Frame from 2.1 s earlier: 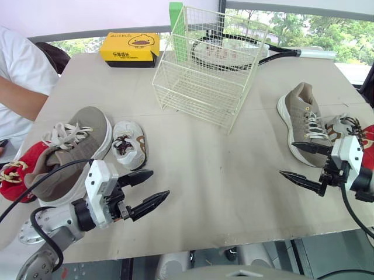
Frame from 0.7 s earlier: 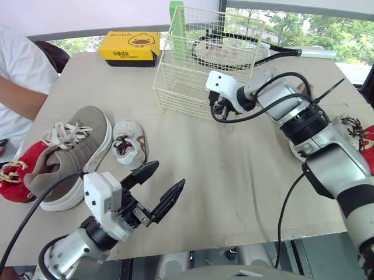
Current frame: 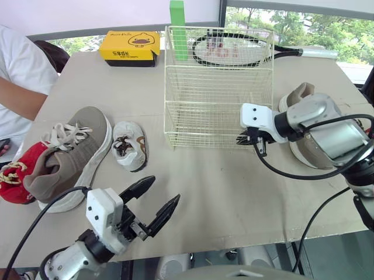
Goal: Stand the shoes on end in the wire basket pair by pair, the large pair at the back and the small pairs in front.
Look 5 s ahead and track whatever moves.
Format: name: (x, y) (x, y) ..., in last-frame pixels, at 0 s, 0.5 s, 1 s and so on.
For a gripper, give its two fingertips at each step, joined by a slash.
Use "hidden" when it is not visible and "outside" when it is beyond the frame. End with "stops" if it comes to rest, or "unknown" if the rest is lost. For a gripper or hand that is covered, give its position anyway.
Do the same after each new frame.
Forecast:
large taupe sneaker: (70, 158) (70, 158) (70, 158) (70, 158) (70, 158) (70, 158) (70, 158) (71, 158) (68, 145) (64, 85) (179, 58)
left gripper: (155, 177)/(180, 195) (144, 171)/(170, 186) (138, 173)/(164, 185) (126, 177)/(152, 187) (106, 183)/(133, 188) (93, 180)/(121, 183) (69, 171)/(99, 173) (14, 176)/(44, 177) (46, 163)/(55, 163) (40, 115)/(50, 117) (128, 70)/(137, 83)
right gripper: (237, 138)/(236, 143) (228, 129)/(227, 149) (231, 117)/(231, 150) (230, 113)/(229, 147) (213, 114)/(210, 151) (212, 125)/(210, 161) (206, 130)/(208, 170) (199, 133)/(203, 175) (204, 129)/(205, 170) (206, 93)/(203, 132) (222, 16)/(218, 45)

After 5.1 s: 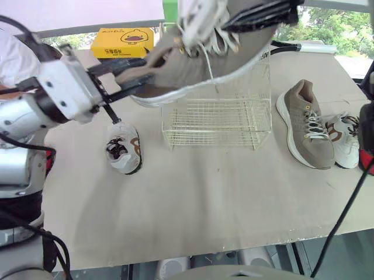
large taupe sneaker: (202, 52) (216, 79) (200, 60) (178, 48) (177, 44) (198, 9) (212, 11) (210, 27) (208, 39) (208, 45) (207, 45)
left gripper: (146, 61)/(154, 76) (168, 74)/(172, 91) (148, 90)/(154, 98) (144, 93)/(149, 90) (166, 43)/(173, 42) (167, 0)/(176, 0) (179, 4)/(191, 7) (194, 13)/(207, 25) (178, 19)/(192, 40) (185, 58)/(196, 78) (206, 127)/(219, 152)
right gripper: (225, 0)/(221, 28) (222, 46)/(226, 67) (218, 48)/(219, 54) (207, 49)/(206, 54) (211, 49)/(202, 61) (250, 20)/(224, 44) (286, 40)/(253, 68) (292, 68)/(261, 98) (304, 65)/(277, 95) (333, 72)/(306, 93) (333, 99)/(308, 111)

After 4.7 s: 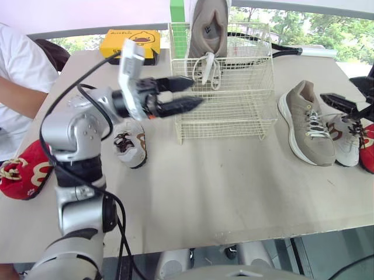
large taupe sneaker: (207, 45) (207, 45) (207, 45) (206, 45) (204, 45) (201, 45) (199, 46) (196, 47) stops
large taupe sneaker: (306, 125) (306, 126) (305, 127) (298, 116) (280, 53) (264, 13) (248, 17) (233, 31) (227, 35) (223, 30) (231, 20)
left gripper: (195, 82)/(204, 100) (210, 143)/(224, 170) (211, 146)/(227, 175) (213, 146)/(228, 175) (188, 134)/(207, 157) (169, 129)/(192, 148) (162, 126)/(188, 146) (161, 120)/(187, 138) (164, 119)/(189, 136) (166, 123)/(190, 140) (165, 131)/(189, 149)
right gripper: (349, 79)/(320, 95) (324, 105)/(304, 118) (312, 104)/(304, 124) (306, 107)/(303, 111) (295, 40)/(292, 42) (282, 0)/(279, 1) (268, 18)/(260, 21) (262, 43)/(247, 52) (263, 32)/(247, 52) (257, 21)/(246, 37) (250, 9)/(246, 17)

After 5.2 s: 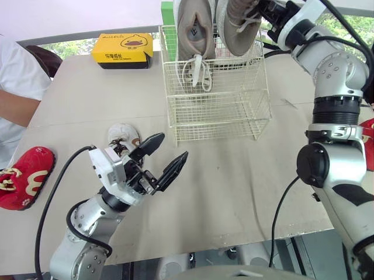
cream wire basket: (216, 84) (216, 84) (216, 84) (216, 84) (216, 84) (216, 84) (220, 84) (220, 84) (222, 84) (229, 84) (229, 84)
large taupe sneaker: (195, 45) (187, 45) (183, 46) (185, 46) (183, 46) (183, 46) (183, 46) (183, 46) (186, 46) (197, 46) (197, 46)
large taupe sneaker: (238, 16) (228, 21) (233, 34) (227, 43) (224, 45) (224, 45) (228, 45) (228, 45) (231, 45) (240, 46) (240, 46)
small white toddler shoe: (125, 148) (125, 148) (125, 148) (125, 148) (125, 148) (125, 148) (125, 148) (125, 148) (125, 147) (127, 144) (132, 145)
small white toddler shoe: hidden (340, 138) (340, 138) (340, 138) (340, 138) (340, 138) (340, 138) (340, 138) hidden hidden (352, 146)
left gripper: (165, 134)/(188, 152) (164, 136)/(187, 154) (164, 138)/(187, 156) (164, 139)/(187, 156) (144, 136)/(168, 144) (75, 160)/(102, 155) outside (78, 149)/(97, 150) (114, 155)/(138, 153) (114, 152)/(141, 150) (119, 151)/(145, 146)
right gripper: (249, 3)/(247, 8) (242, 8)/(239, 14) (247, 32)/(244, 39) (248, 36)/(243, 40) (258, 35)/(237, 59) (224, 98)/(224, 136) (209, 108)/(209, 148) (214, 110)/(212, 150) (223, 109)/(221, 148) (228, 108)/(224, 146) (229, 108)/(225, 146)

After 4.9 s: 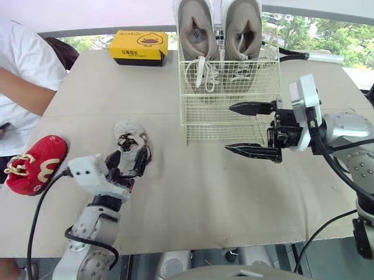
large taupe sneaker: (197, 46) (197, 46) (195, 46) (189, 45) stops
small white toddler shoe: (133, 145) (131, 145) (136, 133) (161, 88) (200, 106) (209, 120) (188, 78) (174, 89) (191, 64) (204, 61) (207, 85)
left gripper: (120, 150)/(146, 146) (118, 151)/(142, 146) (128, 137)/(136, 137) (144, 95)/(151, 102) (180, 109)/(183, 120) (189, 117)/(191, 127) (122, 114)/(134, 115) (170, 105)/(177, 104) (181, 70)/(188, 72) (193, 57)/(200, 68) (202, 83)/(209, 101)
right gripper: (228, 108)/(224, 146) (229, 108)/(225, 146) (229, 93)/(225, 135) (219, 43)/(221, 93) (202, 74)/(213, 108) (211, 99)/(214, 110) (206, 78)/(204, 83) (192, 93)/(189, 97) (232, 75)/(214, 95) (271, 84)/(247, 116) (294, 97)/(270, 124)

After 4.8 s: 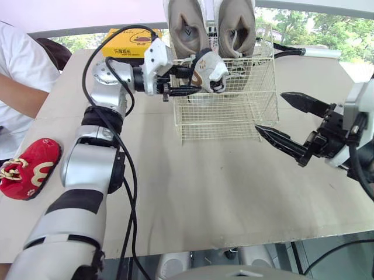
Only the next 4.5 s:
small white toddler shoe: (207, 83) (207, 86) (207, 89) (207, 90) (207, 90) (205, 90) (203, 90) (204, 91) (207, 92) (210, 93)
small white toddler shoe: hidden hidden (347, 142) (347, 142) (346, 141) (330, 102) (310, 52) (293, 42) (277, 57) (261, 73)
left gripper: (196, 72)/(202, 89) (211, 99)/(220, 118) (226, 126)/(239, 148) (227, 146)/(235, 176) (230, 147)/(239, 177) (225, 140)/(236, 168) (218, 133)/(231, 158) (212, 127)/(229, 150) (206, 124)/(229, 144) (200, 120)/(228, 138)
right gripper: (280, 94)/(255, 125) (316, 101)/(293, 121) (352, 107)/(332, 116) (373, 129)/(353, 142) (354, 133)/(347, 138) (334, 94)/(328, 98) (315, 44)/(308, 49) (301, 35)/(289, 42) (289, 54)/(270, 63) (276, 72)/(252, 83)

